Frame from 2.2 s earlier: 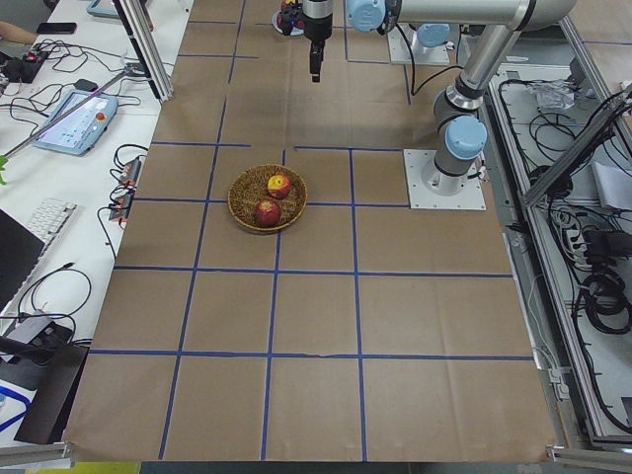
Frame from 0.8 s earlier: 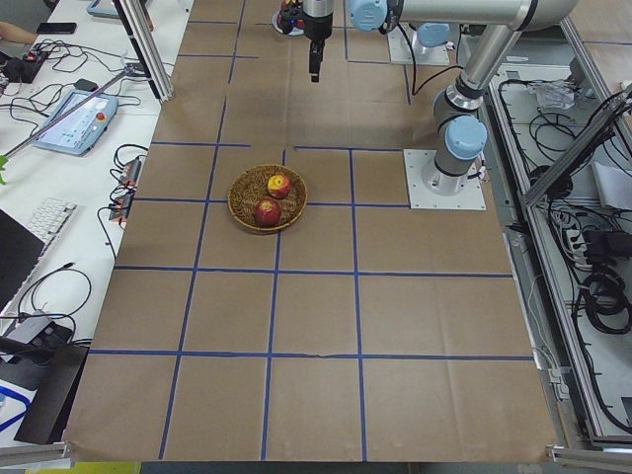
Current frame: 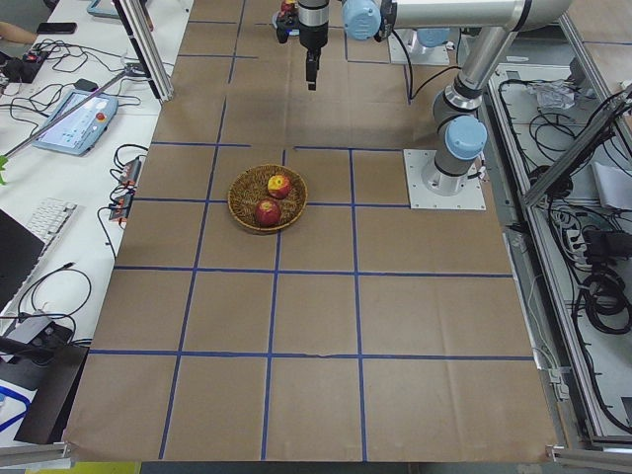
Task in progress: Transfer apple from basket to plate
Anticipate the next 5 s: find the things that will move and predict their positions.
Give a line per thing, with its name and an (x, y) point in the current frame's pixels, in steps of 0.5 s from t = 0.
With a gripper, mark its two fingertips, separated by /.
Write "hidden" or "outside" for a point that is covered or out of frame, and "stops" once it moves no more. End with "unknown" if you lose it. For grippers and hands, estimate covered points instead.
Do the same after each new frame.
red-yellow apple: (279, 186) (279, 186) (279, 186) (279, 186) (279, 186) (279, 186) (279, 186) (279, 186) (279, 185) (279, 184) (283, 139)
robot's left gripper: (310, 96)/(313, 77) (290, 134)/(295, 113) (278, 172)/(280, 151) (279, 186)/(279, 165) (283, 190)/(280, 170) (284, 191)/(280, 171) (284, 194)/(280, 173) (282, 197)/(278, 177) (281, 196)/(278, 179) (279, 189)/(276, 175) (284, 151)/(280, 138)

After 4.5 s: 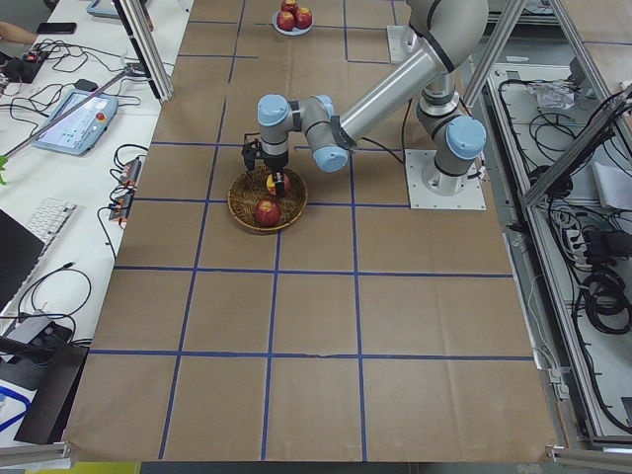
red-yellow apple: (278, 184) (283, 134) (283, 114) (283, 97) (284, 88) stops
robot's left gripper: (279, 188)/(276, 173) (285, 147)/(281, 134) (291, 115)/(285, 103) (287, 96)/(283, 85) (288, 97)/(284, 86) (289, 98)/(285, 87) (289, 90)/(284, 74) (291, 83)/(291, 66) (304, 87)/(309, 68) (306, 85)/(312, 65) (309, 83)/(312, 63)
robot's right gripper: outside outside outside outside outside outside outside outside outside (291, 31)/(295, 17) (282, 63)/(287, 48)

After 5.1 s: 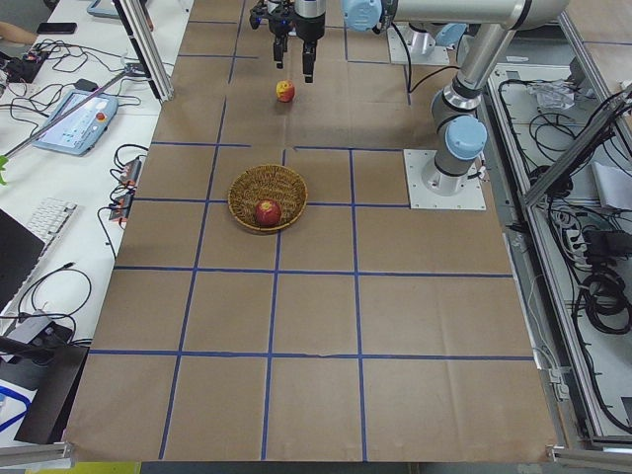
red-yellow apple: (285, 91) (285, 91) (285, 91) (284, 87) (280, 69) (276, 52) hidden hidden hidden hidden hidden
robot's right gripper: (282, 68)/(286, 53) (281, 87)/(285, 72) (285, 97)/(288, 82) (286, 100)/(289, 86) (285, 97)/(286, 88) (277, 75)/(279, 66) (281, 27)/(281, 19) (293, 2)/outside stops

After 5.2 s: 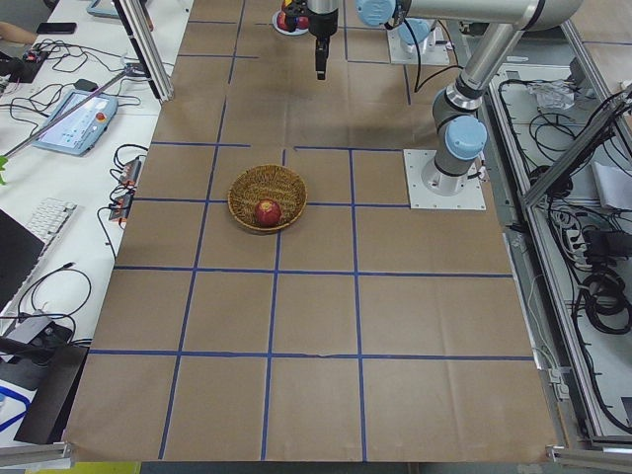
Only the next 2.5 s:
robot's right gripper: (295, 8)/(292, 1) (300, 11)/(297, 3) (297, 3)/outside outside outside outside

